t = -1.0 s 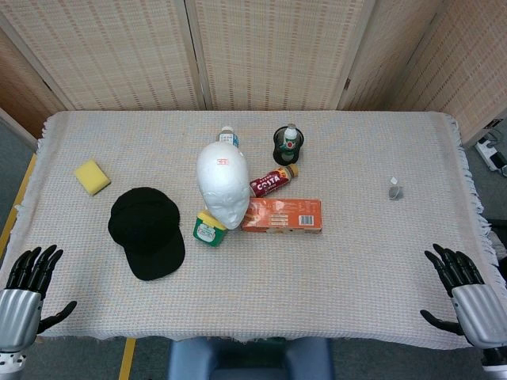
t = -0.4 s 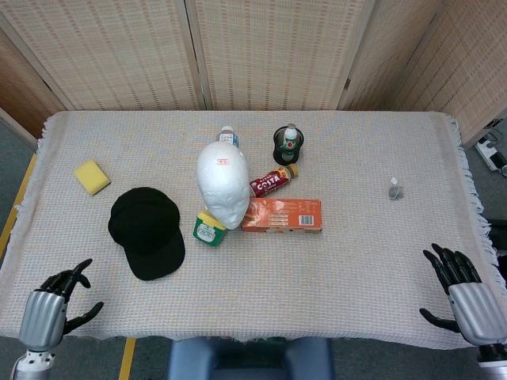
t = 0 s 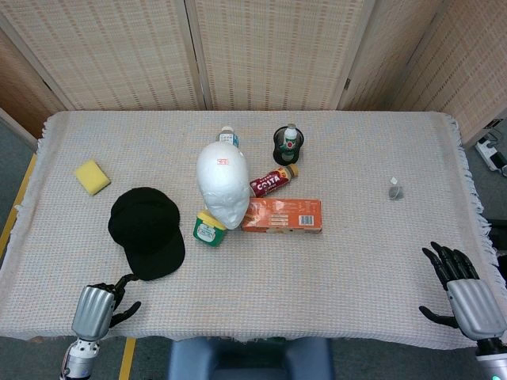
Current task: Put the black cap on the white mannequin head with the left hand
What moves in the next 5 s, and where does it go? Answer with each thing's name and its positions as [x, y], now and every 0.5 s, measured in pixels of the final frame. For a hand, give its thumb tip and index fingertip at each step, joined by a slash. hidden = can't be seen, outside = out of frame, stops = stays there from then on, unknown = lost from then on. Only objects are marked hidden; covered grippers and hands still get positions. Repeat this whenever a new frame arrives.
black cap: [147, 232] [147, 232] [147, 232] [146, 231] [142, 227] [136, 212] [124, 183] [129, 146] [186, 145] [217, 166] [220, 181]
left hand: [139, 303]/[137, 276] [154, 292]/[154, 271] [167, 280]/[170, 263] [166, 272]/[168, 258] [153, 264]/[154, 250] [138, 249]/[137, 236] [123, 218]/[118, 206] [128, 181]/[123, 171] [180, 182]/[179, 173] [215, 205]/[217, 195] [222, 222]/[227, 208]
right hand: [420, 308]/[423, 249] [428, 305]/[433, 245] [431, 306]/[436, 245] [432, 306]/[437, 245] [430, 310]/[433, 249] [428, 313]/[430, 252] [428, 315]/[428, 254] [431, 314]/[432, 252] [436, 311]/[439, 249] [442, 309]/[447, 247] [442, 309]/[448, 246]

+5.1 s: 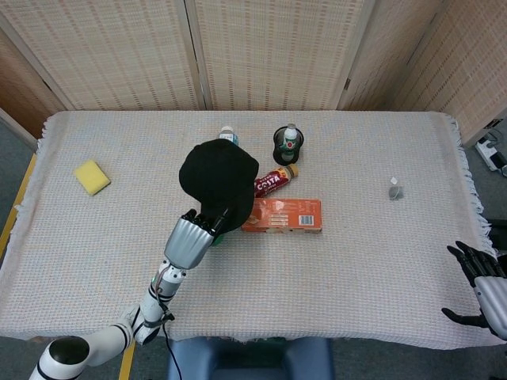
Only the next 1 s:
left hand: [223, 224]/[228, 209] [196, 235]/[196, 206] [90, 278]/[74, 225]
right hand: [442, 310]/[448, 246] [439, 312]/[442, 249] [431, 310]/[435, 249]

